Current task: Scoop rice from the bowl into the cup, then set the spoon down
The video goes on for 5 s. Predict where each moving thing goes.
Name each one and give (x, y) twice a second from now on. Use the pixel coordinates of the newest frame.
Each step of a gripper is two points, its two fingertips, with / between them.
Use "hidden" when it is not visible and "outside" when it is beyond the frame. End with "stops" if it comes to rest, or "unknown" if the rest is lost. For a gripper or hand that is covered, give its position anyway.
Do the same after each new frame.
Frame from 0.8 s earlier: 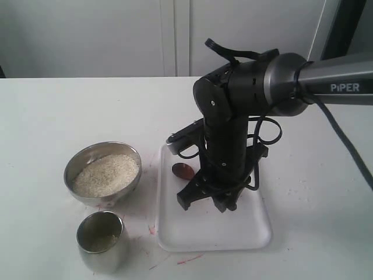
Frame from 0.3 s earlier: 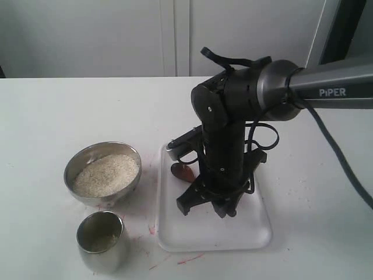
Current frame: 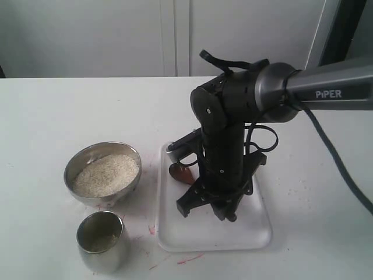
robot's right gripper: (221, 218)/(231, 210) (220, 219)/(232, 211) (218, 198)/(218, 197) (216, 148)/(216, 148) (256, 130)/(256, 130) (313, 153)/(313, 153) (337, 200)/(337, 200) (334, 215)/(334, 215) (333, 219)/(333, 219) outside outside

